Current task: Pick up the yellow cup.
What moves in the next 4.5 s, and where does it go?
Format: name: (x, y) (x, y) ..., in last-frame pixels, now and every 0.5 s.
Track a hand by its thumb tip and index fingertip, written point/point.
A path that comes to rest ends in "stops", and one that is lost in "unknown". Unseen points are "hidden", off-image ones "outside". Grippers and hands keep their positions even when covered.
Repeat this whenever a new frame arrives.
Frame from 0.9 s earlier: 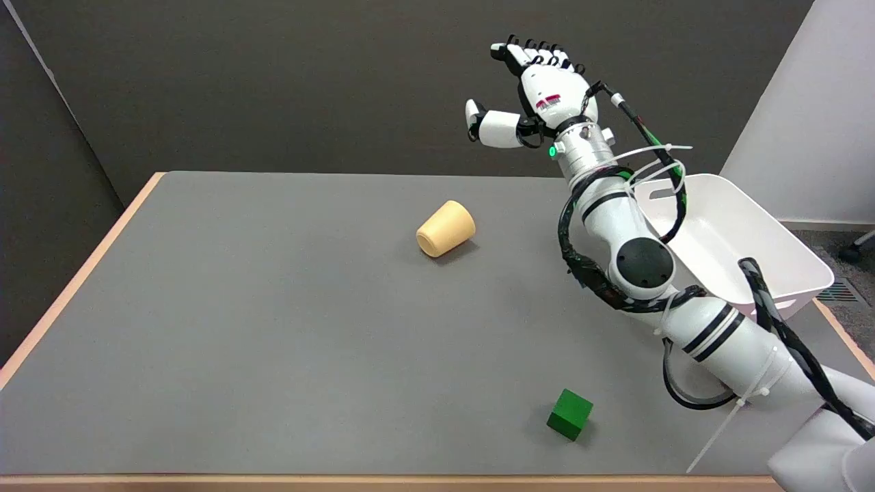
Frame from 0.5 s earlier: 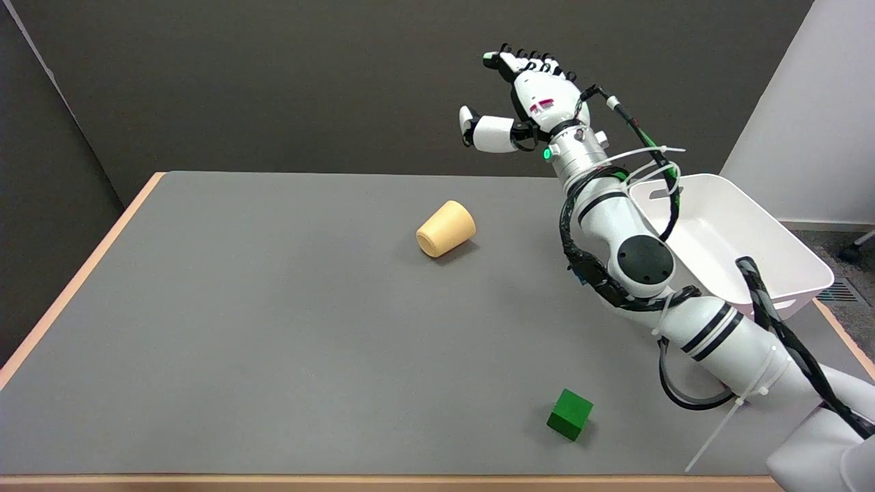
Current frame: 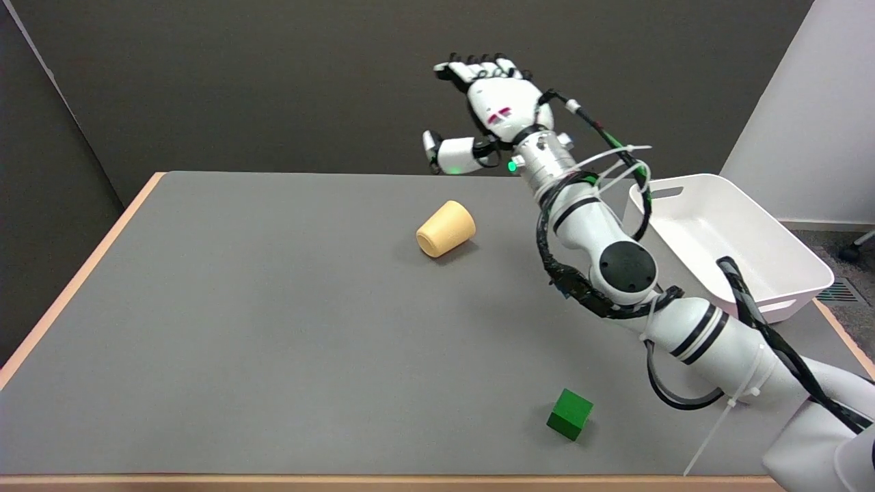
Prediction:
yellow cup: (446, 228) (446, 228) (446, 228) (446, 228) (446, 228) (446, 228) (446, 228) (446, 228) (448, 234) (459, 241)
five-fingered robot hand: (427, 134)/(436, 68) (365, 182)/(340, 101) (410, 217)/(372, 145) (453, 246)/(407, 180) (453, 256)/(410, 196) (456, 257)/(413, 204) (462, 249)/(416, 202) (455, 254)/(414, 208) (457, 260)/(422, 220) (455, 272)/(440, 219)

